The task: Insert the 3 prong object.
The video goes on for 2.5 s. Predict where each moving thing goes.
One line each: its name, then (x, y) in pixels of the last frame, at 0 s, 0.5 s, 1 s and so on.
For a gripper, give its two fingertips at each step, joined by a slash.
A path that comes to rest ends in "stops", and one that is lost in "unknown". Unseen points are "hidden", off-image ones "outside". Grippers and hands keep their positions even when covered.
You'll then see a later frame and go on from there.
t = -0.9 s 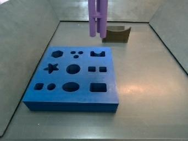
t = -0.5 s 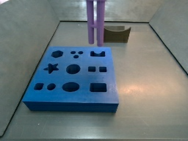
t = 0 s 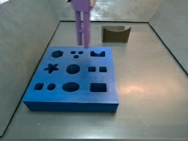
purple three-prong peg: (82, 19) (79, 21) (75, 24) (74, 27) stops
robot gripper: (71, 2)/(93, 6) (68, 5)/(84, 11) (66, 10)/(78, 18) (66, 16)/(76, 23) (64, 15)/(75, 23) (64, 15)/(76, 22)

